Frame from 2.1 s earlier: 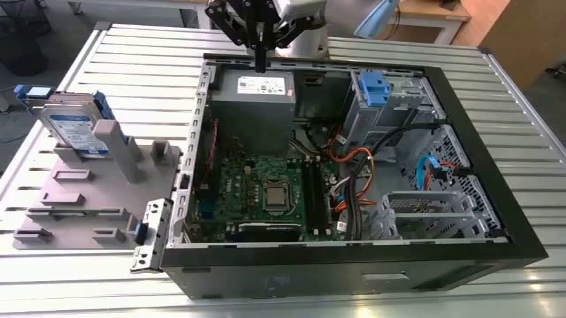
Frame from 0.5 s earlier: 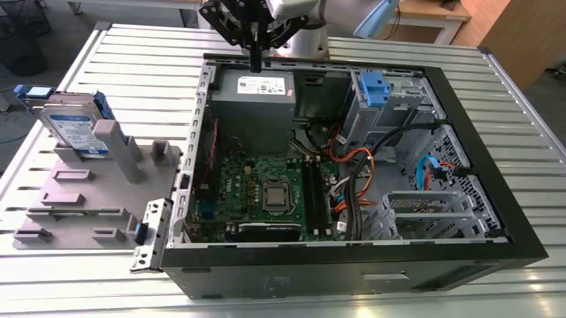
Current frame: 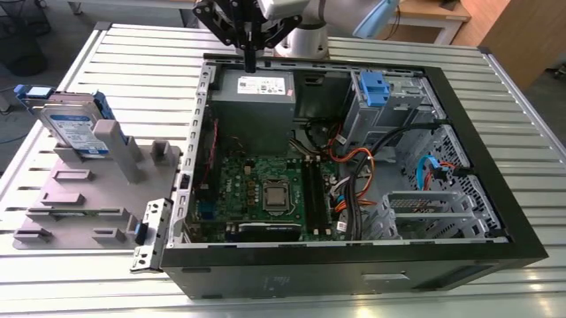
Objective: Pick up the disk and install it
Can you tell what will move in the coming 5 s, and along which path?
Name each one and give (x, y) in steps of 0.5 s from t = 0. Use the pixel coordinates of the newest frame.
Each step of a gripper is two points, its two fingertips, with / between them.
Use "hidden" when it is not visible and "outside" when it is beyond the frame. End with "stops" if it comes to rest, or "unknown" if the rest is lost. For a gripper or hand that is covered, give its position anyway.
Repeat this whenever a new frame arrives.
gripper: (255, 70)/(254, 70) (249, 70)/(248, 70) (243, 70)/(242, 70) (236, 70)/(236, 69) (230, 69)/(230, 69) (227, 69)/(226, 69) (226, 69)/(225, 69) (224, 69)/(223, 69) stops

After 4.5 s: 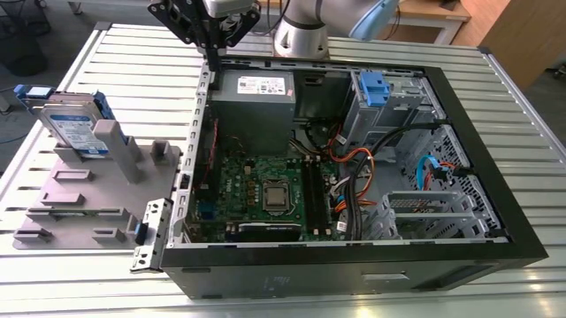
gripper: (220, 69)/(220, 69) (219, 69)/(219, 69) (217, 69)/(216, 69) (213, 69)/(212, 69) (208, 69)/(207, 69) (204, 69)/(203, 69) (200, 69)/(199, 69) (196, 69)/(195, 69) (192, 69)/(192, 69) (188, 69)/(188, 69) (184, 69)/(184, 69)

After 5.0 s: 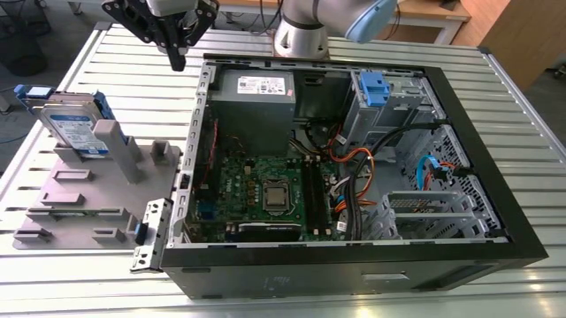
gripper: (184, 69)/(184, 69) (180, 69)/(180, 69) (177, 69)/(176, 69) (172, 69)/(172, 69) (168, 69)/(167, 69) (163, 69)/(162, 69) (157, 69)/(156, 69) (151, 69)/(151, 68) (145, 68)/(144, 68) (139, 68)/(139, 68) (134, 68)/(134, 68)

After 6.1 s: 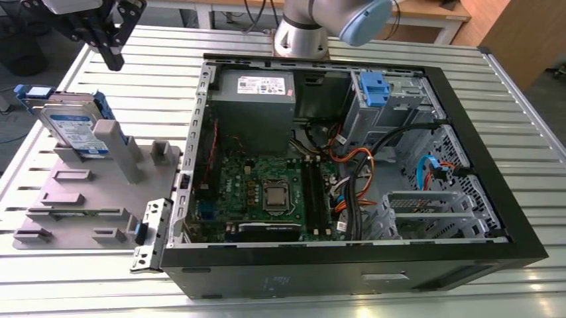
gripper: (123, 69)/(122, 68) (117, 69)/(117, 69) (111, 69)/(111, 69) (106, 69)/(106, 69) (102, 69)/(102, 69) (97, 69)/(97, 69) (93, 69)/(92, 69) (87, 70)/(87, 70) (82, 70)/(82, 70) (76, 70)/(76, 70) (70, 70)/(70, 70)

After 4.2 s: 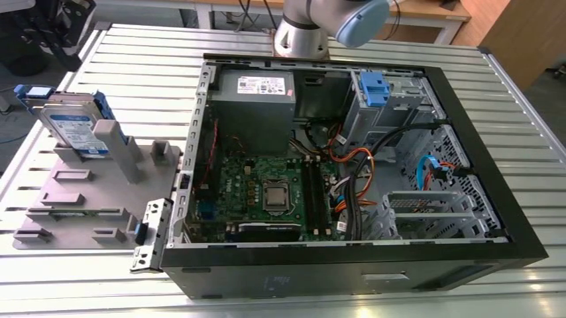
gripper: (80, 70)/(79, 70) (74, 70)/(73, 70) (68, 70)/(67, 70) (61, 70)/(61, 70) (56, 70)/(55, 70) (50, 70)/(50, 70) (48, 70)/(48, 70) (48, 70)/(48, 70) (51, 74)/(50, 74) (54, 80)/(54, 80) (56, 82)/(56, 82)

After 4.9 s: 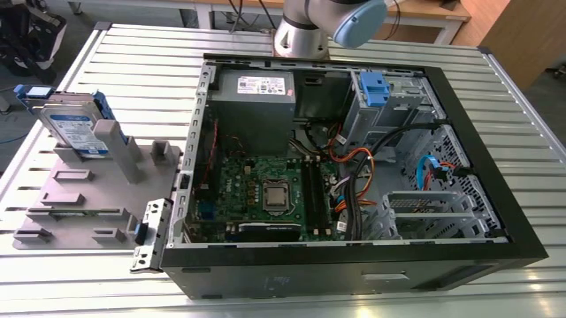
gripper: (56, 82)/(56, 82) (58, 85)/(57, 85) (61, 89)/(60, 89) stops

